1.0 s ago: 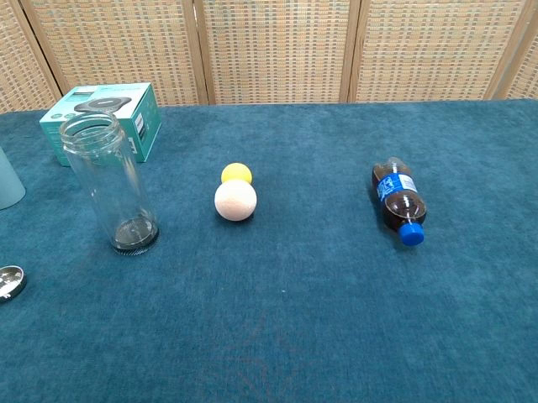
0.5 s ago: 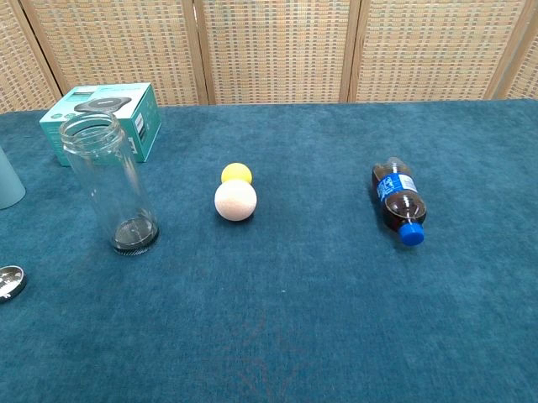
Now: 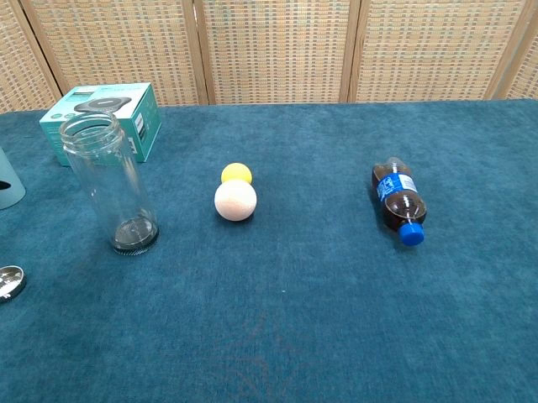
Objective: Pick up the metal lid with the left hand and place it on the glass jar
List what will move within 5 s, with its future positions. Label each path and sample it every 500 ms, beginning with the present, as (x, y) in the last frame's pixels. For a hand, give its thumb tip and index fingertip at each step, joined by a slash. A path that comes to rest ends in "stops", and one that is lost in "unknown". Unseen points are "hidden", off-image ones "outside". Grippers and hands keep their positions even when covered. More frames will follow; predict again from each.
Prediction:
round metal lid: (7, 284) (7, 284) (7, 284) (7, 284) (3, 280) (0, 211) (17, 75) (70, 102) (85, 121) (90, 135) (91, 138)
left robot hand: outside (0, 264)/(0, 259) (0, 267)/(0, 262) (0, 269)/(1, 266) (0, 261)/(0, 258) outside outside (62, 85)/(64, 81) (80, 104)/(83, 100) (85, 120)/(109, 63) (34, 119)/(61, 33)

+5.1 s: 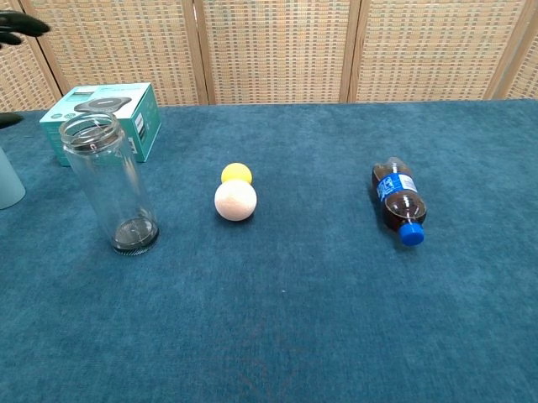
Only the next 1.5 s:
left robot hand: (21, 118)/(48, 29) outside (19, 136)/(22, 135) (27, 146)/(32, 145)

